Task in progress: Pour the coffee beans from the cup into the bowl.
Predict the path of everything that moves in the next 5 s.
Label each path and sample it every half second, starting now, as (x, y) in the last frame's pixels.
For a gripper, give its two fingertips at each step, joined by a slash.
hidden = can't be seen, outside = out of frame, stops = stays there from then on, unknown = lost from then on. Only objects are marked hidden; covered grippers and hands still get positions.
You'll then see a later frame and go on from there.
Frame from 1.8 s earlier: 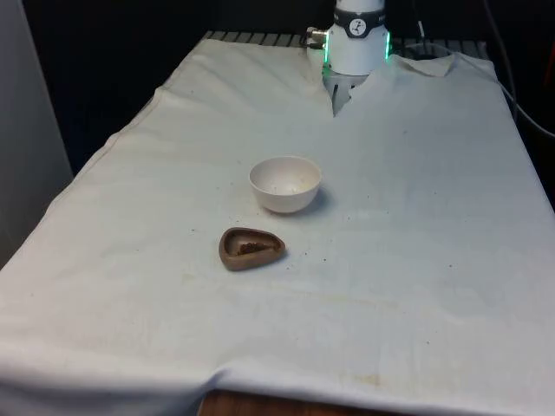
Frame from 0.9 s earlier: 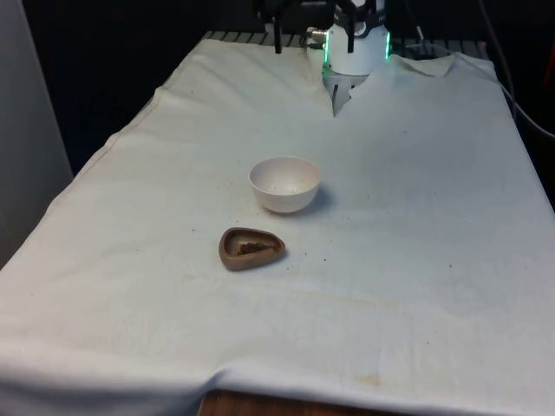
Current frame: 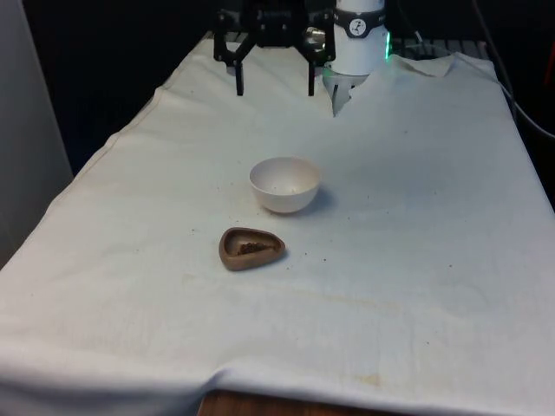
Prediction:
black robot gripper: (240, 94)/(311, 94) (222, 122)/(292, 124) (204, 147)/(271, 150) (182, 160)/(249, 164) (174, 183)/(241, 186) (173, 203)/(240, 202) (176, 218)/(242, 216) (179, 233)/(245, 231) (176, 239)/(241, 234) (180, 244)/(242, 239) (186, 248)/(239, 244)

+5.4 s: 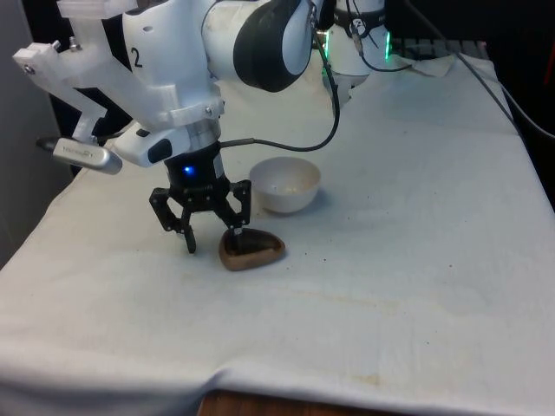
brown wooden cup: (250, 249) (241, 249) (241, 237) (240, 208) (240, 174) (241, 149) (246, 134) (251, 125) stops
coffee beans: (252, 249) (244, 248) (243, 236) (243, 207) hidden hidden hidden hidden hidden hidden hidden
black robot gripper: (193, 251)/(235, 248) (208, 254)/(220, 252) (206, 241)/(219, 239) (206, 214)/(219, 212) (205, 181)/(218, 179) (205, 156)/(218, 153) (211, 140)/(223, 138) (217, 130)/(229, 129) (219, 128)/(231, 127) stops

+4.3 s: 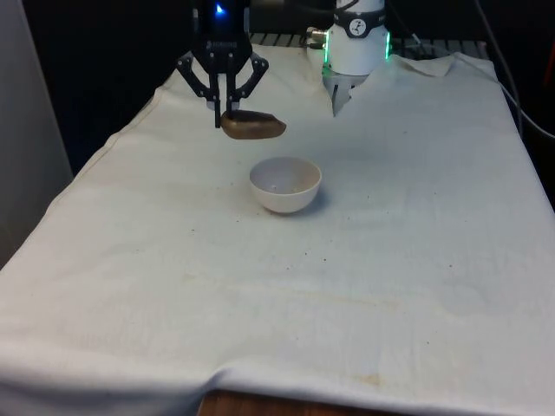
brown wooden cup: (251, 125) (251, 126) (251, 127) (245, 131) (239, 134) (232, 136) (229, 135) (235, 132) (235, 130) stops
black robot gripper: (218, 127)/(230, 127) (218, 126)/(230, 127) (218, 126)/(230, 127) (212, 127)/(225, 129) (206, 130)/(219, 133) (200, 130)/(213, 133) (198, 127)/(210, 131) (205, 122)/(217, 126) (205, 118)/(217, 123) (205, 114)/(217, 121) (209, 110)/(220, 117)

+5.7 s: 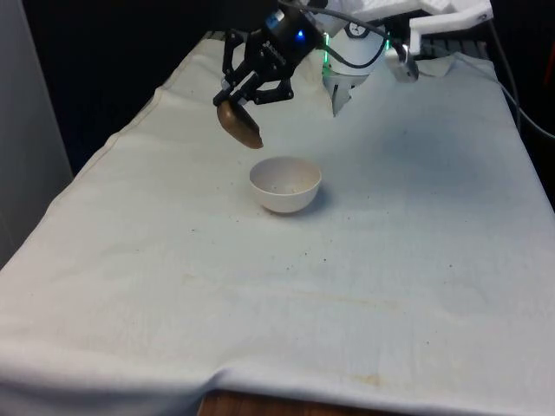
brown wooden cup: (239, 125) (244, 124) (246, 119) (245, 107) (256, 96) (269, 86) (280, 78) (287, 73) (287, 73) (292, 65) (292, 62)
coffee beans: hidden hidden hidden hidden hidden hidden (287, 154) (278, 192) stops
black robot gripper: (215, 103)/(225, 111) (222, 100)/(231, 109) (227, 92)/(235, 102) (228, 77)/(236, 88) (242, 64)/(249, 75) (257, 53)/(263, 64) (271, 43)/(276, 54) (283, 37)/(286, 48) (284, 37)/(287, 48) (292, 31)/(293, 42) (294, 28)/(294, 40)

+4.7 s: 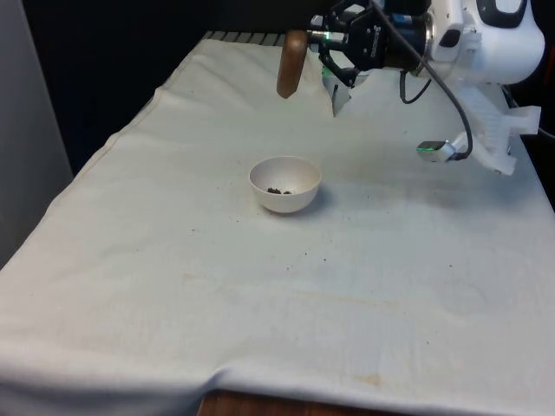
brown wooden cup: (292, 63) (292, 62) (291, 62) (296, 60) (300, 61) (291, 67) (272, 69) (255, 75) (245, 89) (242, 105) (240, 121)
black robot gripper: (294, 29)/(294, 41) (294, 28)/(294, 39) (293, 29)/(294, 40) (297, 26)/(298, 37) (299, 27)/(301, 38) (287, 31)/(288, 42) (266, 33)/(269, 44) (249, 38)/(252, 50) (236, 52)/(239, 64) (230, 69)/(234, 80) (227, 87)/(231, 97)

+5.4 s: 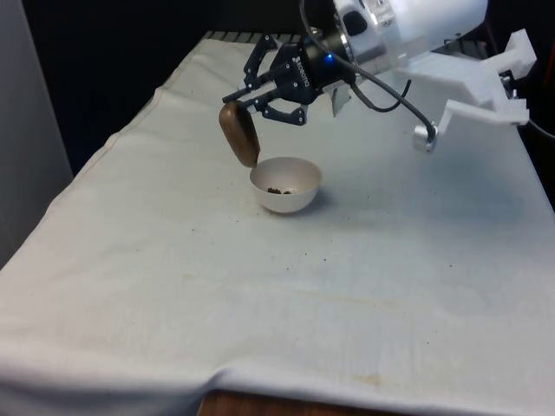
brown wooden cup: (239, 133) (234, 146) (228, 159) (217, 172) (203, 181) (194, 188) (193, 195) (198, 203) (194, 211) (193, 216) (193, 217)
black robot gripper: (224, 101)/(229, 111) (216, 115)/(222, 125) (209, 129)/(216, 139) (197, 143)/(205, 152) (182, 155)/(190, 163) (172, 164)/(181, 171) (170, 172)/(180, 179) (175, 181)/(185, 187) (172, 191)/(182, 197) (171, 198)/(180, 204) (171, 199)/(180, 205)

